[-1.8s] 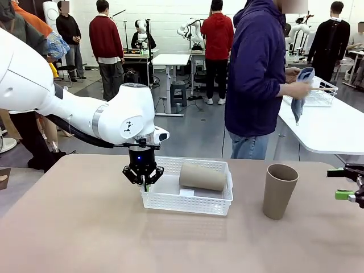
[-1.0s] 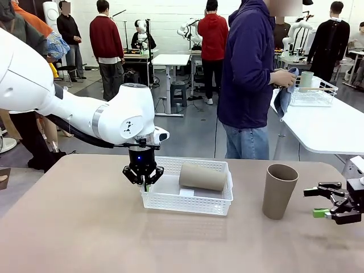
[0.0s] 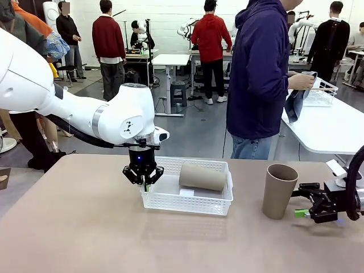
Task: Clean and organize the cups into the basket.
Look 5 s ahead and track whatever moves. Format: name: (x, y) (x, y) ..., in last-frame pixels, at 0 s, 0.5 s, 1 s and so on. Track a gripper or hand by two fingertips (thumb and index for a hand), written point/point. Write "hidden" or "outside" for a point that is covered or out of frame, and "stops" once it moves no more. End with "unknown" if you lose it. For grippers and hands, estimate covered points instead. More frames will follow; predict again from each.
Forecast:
brown cup: (280, 191) (278, 191) (276, 191) (275, 190) (278, 182) (284, 160) (290, 137) (281, 128) (249, 136) (221, 146) (211, 157)
blue cloth: (299, 97) (300, 96) (301, 95) (304, 93) (315, 78) (315, 79) (315, 79) (314, 81) (313, 85) (310, 90) (303, 97)
hand on the right: (311, 76)/(315, 80) (311, 76)/(312, 81) (310, 75)/(310, 82) (309, 75)/(310, 81) (305, 58)/(313, 64) (305, 58)/(312, 65) (305, 58)/(311, 65) (305, 59)/(311, 66) outside outside (307, 76)/(311, 80)
hand on the left: (297, 72)/(301, 76) (301, 70)/(307, 75) (306, 68)/(313, 73) (304, 67)/(309, 71) (301, 59)/(307, 63) (301, 59)/(307, 61) (301, 58)/(307, 60) (301, 58)/(307, 59) outside outside outside
robot's right gripper: (287, 196)/(294, 214) (275, 192)/(282, 210) (263, 193)/(269, 206) (262, 196)/(265, 203) (264, 181)/(271, 196) (279, 130)/(283, 140) (279, 130)/(283, 140) (270, 129)/(274, 139) (238, 138)/(239, 145) (223, 155)/(227, 164) (214, 163)/(217, 173)

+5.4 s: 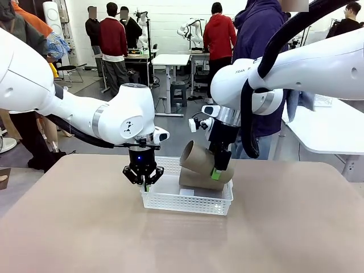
brown cup: (206, 162) (205, 168) (203, 175) (202, 178) (202, 179) (202, 189) stops
light green cup: hidden hidden hidden hidden hidden hidden hidden hidden (301, 78) (308, 90) (301, 156)
blue cloth: (298, 101) (296, 102) (294, 102) (294, 103) (292, 104) (292, 103) (297, 101) (303, 99) (307, 95) (303, 96) (300, 99)
hand on the right: outside outside outside outside outside outside outside outside (314, 72)/(319, 78) (320, 83)/(326, 89) (308, 132)/(308, 142)
hand on the left: outside outside outside outside outside outside outside outside (295, 70)/(300, 74) (301, 76)/(307, 77) (302, 84)/(307, 82)
robot's right gripper: (210, 168)/(214, 178) (206, 173)/(210, 183) (205, 181)/(209, 191) (204, 186)/(208, 196) (205, 185)/(209, 195) (206, 183)/(211, 195) (205, 176)/(210, 187) (240, 128)/(242, 142) (298, 126)/(305, 142) (333, 152)/(339, 170) (343, 162)/(350, 179)

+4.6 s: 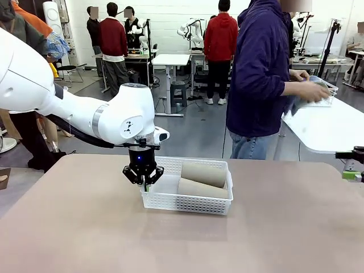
light green cup: (312, 93) (299, 172) (295, 186) (295, 186) (295, 186) (295, 186) (295, 186) (294, 186) (293, 186) (292, 187) (290, 187)
blue cloth: (302, 97) (300, 100) (299, 100) (291, 97) (283, 94) (285, 95) (294, 97) (303, 98) (305, 96) (306, 95) (325, 88)
hand on the right: (324, 88)/(330, 94) (304, 143)/(302, 154) (298, 159)/(297, 172) (293, 115)/(295, 124) (289, 71)/(292, 76) (295, 72)/(297, 78) (307, 74)/(311, 79) (321, 77)/(325, 82) (327, 78)/(330, 85) (333, 80)/(335, 88) (345, 70)/(348, 78)
hand on the left: (303, 79)/(309, 78) (301, 85)/(306, 83) (300, 86)/(304, 83) outside outside outside (293, 72)/(298, 75) (303, 76)/(309, 77) (306, 70)/(312, 71) (309, 65)/(315, 65) (313, 61)/(319, 61)
robot's right gripper: (336, 157)/(343, 175) (343, 162)/(350, 179) (343, 162)/(350, 179) (343, 162)/(350, 179) (343, 162)/(350, 179) (334, 166)/(341, 183) (308, 182)/(314, 200) (305, 188)/(311, 206) (297, 186)/(304, 203) (286, 186)/(294, 203) (276, 189)/(283, 201)

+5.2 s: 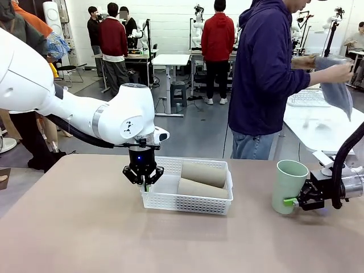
light green cup: (289, 187) (289, 184) (292, 157) (292, 128) (291, 127) (274, 125) (240, 126) (218, 139) (207, 147) (205, 155) (206, 164)
blue cloth: (333, 85) (315, 121) (317, 122) (317, 123) (318, 123) (320, 124) (323, 126) (328, 126) (332, 127) stops
hand on the right: (350, 65)/(353, 74) (321, 114)/(318, 125) (339, 119)/(338, 129) outside outside (326, 110)/(332, 115) (331, 120)/(338, 125) (321, 120)/(325, 126) (303, 123)/(308, 129) (269, 149)/(273, 153) (267, 145)/(272, 148)
hand on the left: (315, 59)/(321, 60) (295, 93)/(297, 97) outside outside outside (312, 93)/(315, 98) outside outside (301, 105)/(304, 110) outside outside
robot's right gripper: (276, 190)/(281, 199) (275, 187)/(283, 202) (279, 157)/(287, 168) (276, 131)/(284, 140) (276, 131)/(284, 140) (266, 131)/(277, 141) (234, 135)/(244, 141) (215, 147)/(222, 155) (209, 151)/(213, 160) (207, 160)/(211, 171) (207, 169)/(212, 180)

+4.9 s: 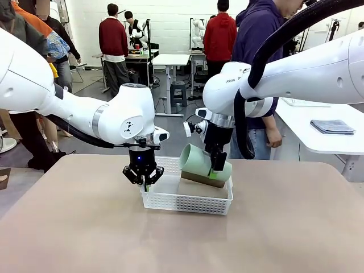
light green cup: (205, 163) (206, 169) stops
hand on the right: (270, 144)/(275, 147) (257, 146)/(262, 150) (262, 151)/(268, 154) (270, 155)/(275, 159) (270, 155)/(275, 159) (267, 154)/(272, 158) (265, 153)/(270, 157) (265, 153)/(271, 157) stops
robot's right gripper: (207, 167)/(211, 178) (208, 173)/(213, 184) (209, 172)/(215, 185) (208, 171)/(215, 184) (220, 138)/(226, 151) (260, 113)/(269, 131) (313, 138)/(324, 156) (322, 143)/(332, 159) stops

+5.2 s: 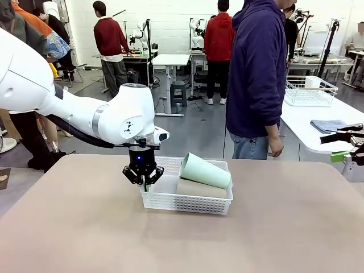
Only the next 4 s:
brown cup: (202, 192) (202, 192) (202, 192) (202, 192) (202, 192) (200, 191) (179, 189) (136, 186) (110, 183)
light green cup: (205, 171) (205, 171) (205, 171) (205, 171) (205, 171) (202, 171) (183, 169) (142, 167) (117, 163)
white plastic basket: (187, 186) (187, 186) (187, 186) (187, 186) (187, 186) (184, 186) (165, 183) (123, 180) (96, 177)
robot's left gripper: (146, 192)/(145, 192) (146, 192)/(145, 192) (146, 192)/(145, 192) (146, 192)/(145, 192) (146, 192)/(145, 192) (146, 192)/(145, 192) (126, 190)/(125, 190) (80, 186)/(79, 186) (53, 186)/(51, 186)
robot's right gripper: (322, 142)/(331, 158) (354, 160)/outside outside outside outside stops

